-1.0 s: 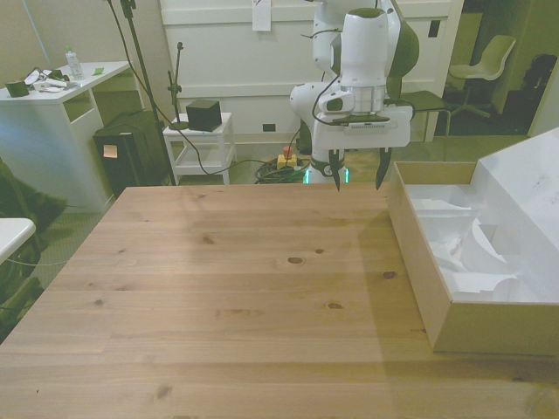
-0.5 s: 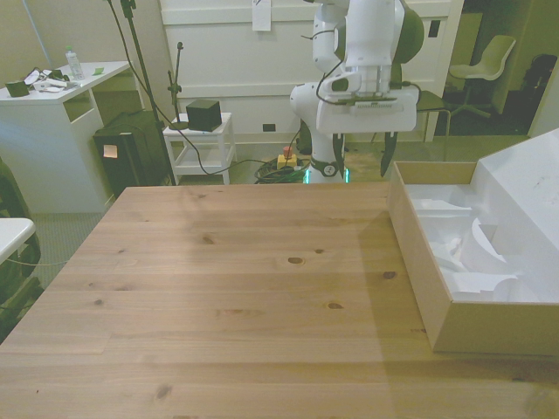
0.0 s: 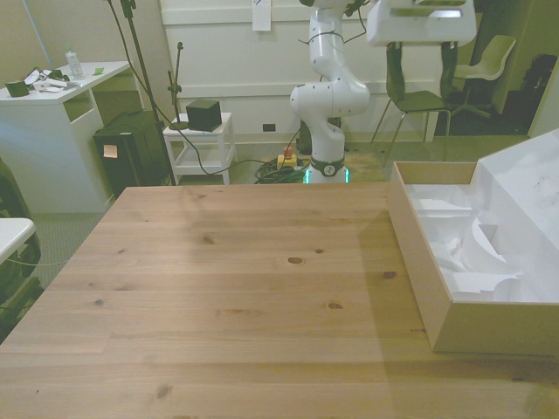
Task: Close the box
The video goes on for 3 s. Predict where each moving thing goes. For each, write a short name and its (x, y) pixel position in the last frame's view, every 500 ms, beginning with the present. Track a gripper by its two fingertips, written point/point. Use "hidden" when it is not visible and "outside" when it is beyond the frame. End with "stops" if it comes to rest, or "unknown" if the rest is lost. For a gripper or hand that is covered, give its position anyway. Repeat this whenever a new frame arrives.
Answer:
robot gripper: (397, 102)/(444, 98) (493, 66)/(522, 68) outside outside outside outside (314, 159)/(356, 158)

